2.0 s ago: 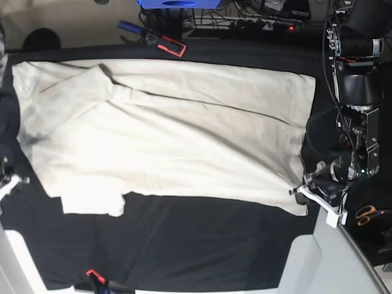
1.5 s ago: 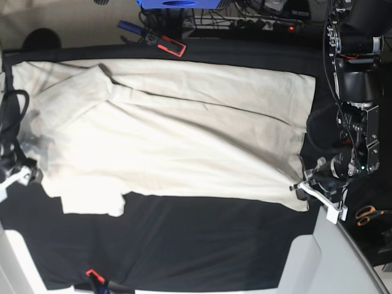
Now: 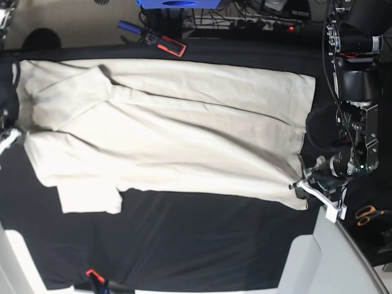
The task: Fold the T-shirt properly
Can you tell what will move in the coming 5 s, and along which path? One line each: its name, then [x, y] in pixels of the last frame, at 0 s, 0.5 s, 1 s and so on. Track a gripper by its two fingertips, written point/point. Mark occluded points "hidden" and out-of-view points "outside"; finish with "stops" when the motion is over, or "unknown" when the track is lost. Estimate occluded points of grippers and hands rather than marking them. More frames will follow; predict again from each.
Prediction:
robot's left gripper: [300, 196]/[299, 196] [300, 196]/[299, 196] [300, 196]/[299, 196] [299, 195]/[298, 196] [299, 195]/[298, 196] [299, 194]/[299, 194] [300, 192]/[299, 192] [299, 192]/[299, 192] [300, 204]/[299, 204] stops
robot's right gripper: [22, 145]/[21, 145] [23, 122]/[22, 122] [24, 134]/[4, 132] [32, 166]/[13, 158] [33, 166]/[15, 157] [52, 160]/[34, 151] [50, 159]/[38, 153] [45, 152]/[45, 152] [30, 179]/[30, 179] [30, 186]/[29, 186] [24, 188]/[24, 188]

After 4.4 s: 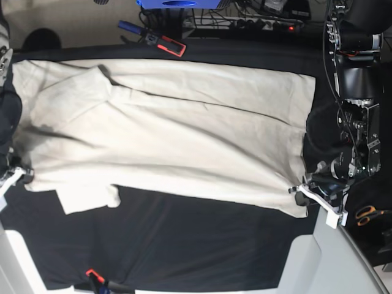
cream T-shirt: [159, 132] [158, 133] [158, 130] [158, 129] [159, 130] [160, 128] [160, 126] [158, 119] [157, 113] [156, 107] [156, 106]
robot's left gripper: [300, 203]/[299, 203] [300, 203]/[300, 203] [301, 193]/[300, 194] [300, 195]/[299, 195] [304, 195]/[303, 195] [305, 195]/[304, 195] [306, 184]/[305, 184] [307, 165]/[306, 165] [306, 145]/[305, 145] [307, 139]/[307, 139] [306, 128]/[305, 128]
robot's right gripper: [30, 184]/[30, 183] [25, 190]/[24, 190] [24, 181]/[24, 180] [24, 187]/[23, 187] [32, 189]/[32, 189] [32, 193]/[31, 193] [30, 178]/[30, 178] [28, 154]/[27, 154] [33, 140]/[32, 140] [27, 133]/[26, 133] [29, 127]/[28, 127]

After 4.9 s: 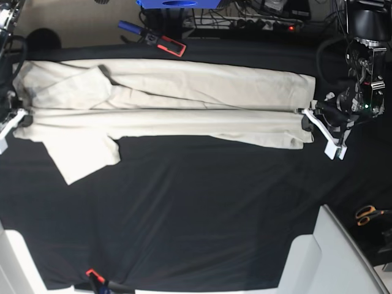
robot's left gripper: [306, 128]/[305, 128] [309, 136]/[307, 135] [359, 156]/[333, 158] [364, 129]/[340, 131] [381, 113]/[358, 119] [380, 113]/[357, 119] [362, 118]/[339, 123] [363, 121]/[340, 127] [363, 123]/[339, 127] [361, 126]/[337, 130] [361, 126]/[337, 130]
robot's right gripper: [29, 127]/[28, 127] [38, 128]/[26, 126] [11, 141]/outside [67, 173]/[47, 174] [73, 175]/[53, 174] [61, 173]/[61, 173] [57, 163]/[57, 163] [54, 124]/[54, 124] [64, 91]/[63, 91] [70, 84]/[70, 85] [67, 97]/[66, 98]

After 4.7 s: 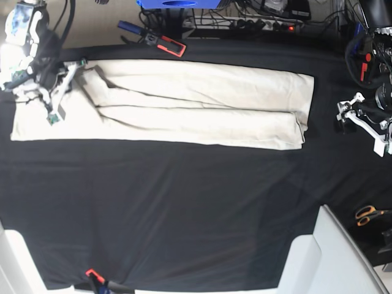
robot's left gripper: [361, 126]/[337, 130] [361, 126]/[337, 130] [361, 126]/[337, 130] [360, 125]/[336, 129] [360, 125]/[336, 129] [358, 125]/[334, 130] [356, 124]/[333, 129] [356, 123]/[333, 128] [355, 118]/[332, 123] [345, 119]/[319, 118] [334, 118]/[311, 123]
robot's right gripper: [70, 92]/[69, 92] [67, 92]/[65, 93] [53, 105]/[28, 114] [69, 100]/[68, 100] [51, 85]/[51, 85] [33, 144]/[33, 144] [31, 138]/[31, 138] [21, 141]/[21, 141] [16, 143]/[16, 143] [27, 137]/[27, 137] [59, 120]/[59, 120]

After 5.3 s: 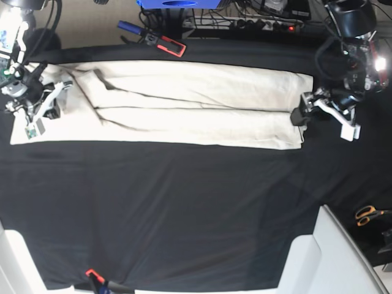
cream T-shirt: [159, 104] [159, 104] [159, 104] [153, 103] [140, 103] [124, 102] [118, 102] stops
robot's left gripper: [317, 119]/[293, 123] [303, 127]/[282, 131] [292, 118]/[290, 119] [275, 125]/[273, 124] [232, 123]/[229, 122] [178, 117]/[176, 116] [159, 114]/[156, 113] [157, 114]/[154, 113] [152, 115]/[150, 114] [157, 120]/[136, 111] [119, 132]/[96, 116]

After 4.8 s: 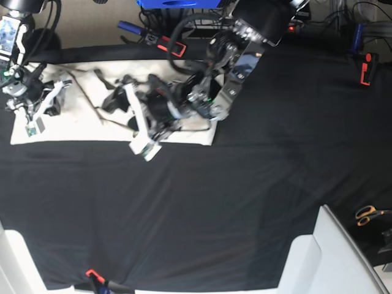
robot's left gripper: [126, 124]/[104, 109] [198, 138]/[197, 137] [322, 121]/[321, 121] [211, 106]/[210, 105] [197, 113]/[197, 113] [174, 91]/[174, 91] [146, 96]/[145, 96] [145, 115]/[144, 115] [137, 132]/[137, 132] [127, 131]/[126, 131] [120, 166]/[120, 166]
robot's right gripper: [58, 116]/[58, 116] [66, 126]/[66, 126] [121, 113]/[121, 113] [77, 127]/[77, 127] [77, 120]/[77, 120] [60, 122]/[59, 121] stops

